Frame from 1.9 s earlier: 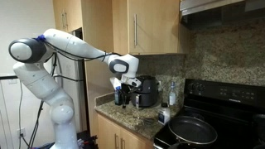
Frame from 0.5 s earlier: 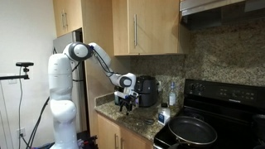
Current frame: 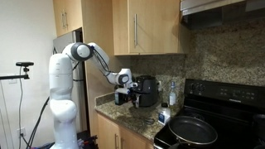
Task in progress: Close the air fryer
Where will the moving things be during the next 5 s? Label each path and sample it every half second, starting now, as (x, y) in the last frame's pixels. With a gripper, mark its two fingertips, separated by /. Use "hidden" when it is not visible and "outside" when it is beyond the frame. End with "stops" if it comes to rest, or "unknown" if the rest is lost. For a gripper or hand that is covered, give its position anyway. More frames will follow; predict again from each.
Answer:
gripper: (134, 104)/(128, 102) (136, 101)/(129, 99) (140, 95)/(134, 94) (140, 96)/(134, 94) (141, 94)/(135, 92) (142, 91)/(135, 90) (138, 93)/(132, 91) (133, 95)/(128, 91) (135, 93)/(130, 89) (130, 92)/(126, 88) (127, 92)/(123, 87)

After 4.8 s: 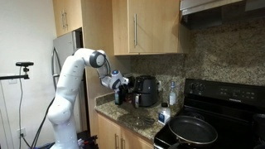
gripper: (127, 91)/(123, 87) (127, 95)/(124, 90) (127, 95)/(124, 90) (126, 97)/(126, 93) (125, 97)/(127, 94) (129, 95)/(130, 91) (129, 95)/(130, 91) (123, 96)/(127, 92) (123, 97)/(127, 93) (131, 106)/(133, 104) (134, 108)/(136, 105)

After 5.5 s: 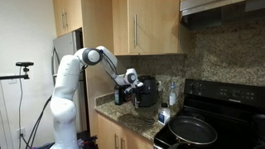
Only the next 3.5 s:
gripper: (140, 104)/(141, 101) (141, 102)/(140, 98) (141, 102)/(141, 98) (144, 100)/(142, 97) (144, 101)/(141, 96) (142, 99)/(138, 94) (143, 99)/(139, 95) (146, 98)/(141, 94)

